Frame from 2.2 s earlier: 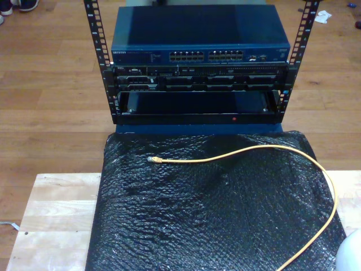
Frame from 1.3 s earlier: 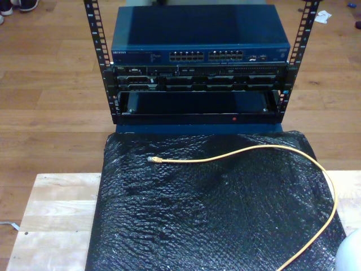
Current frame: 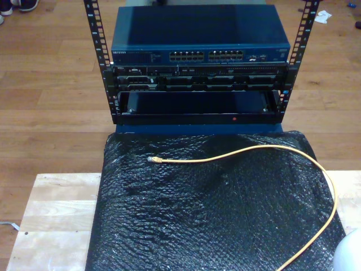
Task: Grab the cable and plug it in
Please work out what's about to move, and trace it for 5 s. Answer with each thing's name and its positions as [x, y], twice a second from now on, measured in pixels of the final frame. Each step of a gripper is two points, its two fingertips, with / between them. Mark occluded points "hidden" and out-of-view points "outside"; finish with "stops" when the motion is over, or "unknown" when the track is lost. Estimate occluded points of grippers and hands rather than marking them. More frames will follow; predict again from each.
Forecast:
robot's left gripper: outside outside outside outside outside outside [33, 254]/outside [41, 253]/outside [42, 254]/outside [41, 252]/outside [45, 233]/outside
robot's right gripper: outside outside outside outside outside outside outside outside outside outside [351, 113]/[353, 81]

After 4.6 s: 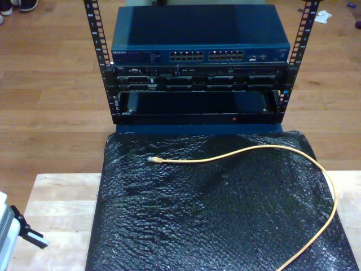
robot's left gripper: [42, 248]/outside [50, 231]/outside [57, 226]/[47, 264] [59, 230]/[50, 266] stops
robot's right gripper: outside [343, 111]/[346, 80] [296, 116]/[301, 84] [234, 124]/[238, 96] [190, 142]/[196, 114] [165, 165]/[170, 138] [164, 166]/[168, 145] [164, 168]/[167, 149] [165, 163]/[167, 147] [166, 160]/[167, 150] [166, 159]/[167, 155]

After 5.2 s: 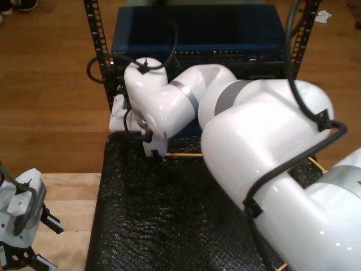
yellow ethernet cable: [294, 150] [298, 152] [303, 154] [307, 157] [316, 164] [319, 167] [319, 169] [318, 170] stops
robot's left gripper: [60, 231]/[51, 267] [61, 231]/[51, 267] [65, 227]/[56, 263] [68, 222]/[58, 258] [94, 189]/[86, 224] [135, 161]/[131, 194] [162, 138]/[161, 171] [177, 130]/[177, 163] [181, 129]/[180, 162] [185, 135]/[182, 164] [185, 143]/[184, 164]
robot's right gripper: [165, 155]/[166, 151] [172, 144]/[172, 140] [181, 142]/[180, 138] [207, 147]/[206, 143] [223, 155]/[222, 150] [224, 148]/[223, 143] [219, 150]/[218, 145] [219, 150]/[218, 145] [216, 156]/[215, 151] [211, 161]/[210, 156] [209, 162]/[208, 157]

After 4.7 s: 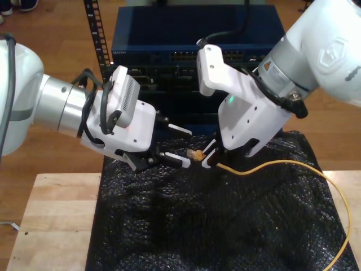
yellow ethernet cable: [316, 171] [316, 171] [315, 171] [315, 171] [315, 171] [315, 172] [311, 172] [305, 171] [294, 170] [284, 168] [271, 175]
robot's left gripper: [185, 137]/[183, 162] [185, 145]/[184, 166] [186, 149]/[185, 164] [187, 151]/[187, 162] [190, 156]/[190, 160] [190, 158]/[190, 162] [195, 150]/[195, 153] [179, 130]/[179, 133] [172, 119]/[170, 121] [165, 118]/[163, 119] [161, 115]/[157, 116]
robot's right gripper: [210, 162]/[210, 158] [208, 163]/[208, 158] [208, 165]/[208, 160] [208, 165]/[208, 160] [208, 164]/[208, 160] [213, 168]/[210, 138] [222, 142]/[220, 104] [231, 141]/[225, 97] [242, 134]/[237, 81] [208, 153]/[195, 96] [199, 149]/[185, 90]

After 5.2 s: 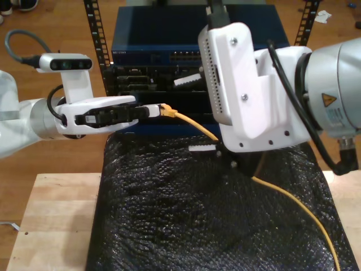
yellow ethernet cable: [264, 183] [262, 182] [261, 183] [264, 180] [266, 176] [267, 174] [267, 173] [266, 172] [280, 169] [303, 166] [316, 167]
robot's left gripper: [160, 115]/[156, 116] [161, 114]/[156, 115] [159, 114]/[154, 114] [160, 114]/[155, 114] [160, 114]/[156, 115] [160, 114]/[156, 115] [161, 114]/[147, 115] [171, 114]/[135, 115] [174, 109]/[149, 112] [168, 123]/[158, 130] [136, 141]/[135, 158]
robot's right gripper: [197, 144]/[183, 84] [184, 140]/[171, 81] [180, 134]/[171, 93] [178, 125]/[173, 97] [177, 119]/[174, 99] [175, 116]/[173, 105] [175, 116]/[174, 109] [172, 113]/[172, 106] [195, 89]/[195, 82] [247, 101]/[248, 96] [259, 114]/[260, 109]

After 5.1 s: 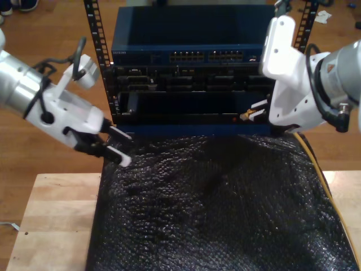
yellow ethernet cable: [316, 168] [317, 172] [315, 169] [315, 168] [315, 169] [316, 167] [318, 161] [315, 169] [307, 171] [299, 159] [297, 160]
robot's left gripper: [125, 142]/[124, 161] [48, 155]/[37, 184] outside outside outside outside outside outside stops
robot's right gripper: [260, 117]/[261, 112] [263, 129]/[264, 125] [268, 138]/[269, 134] [271, 139]/[272, 135] [271, 144]/[272, 139] [272, 146]/[273, 141] [276, 138]/[277, 133] [266, 120]/[266, 115] [245, 114]/[245, 110] [221, 87]/[221, 83] [211, 86]/[211, 81]

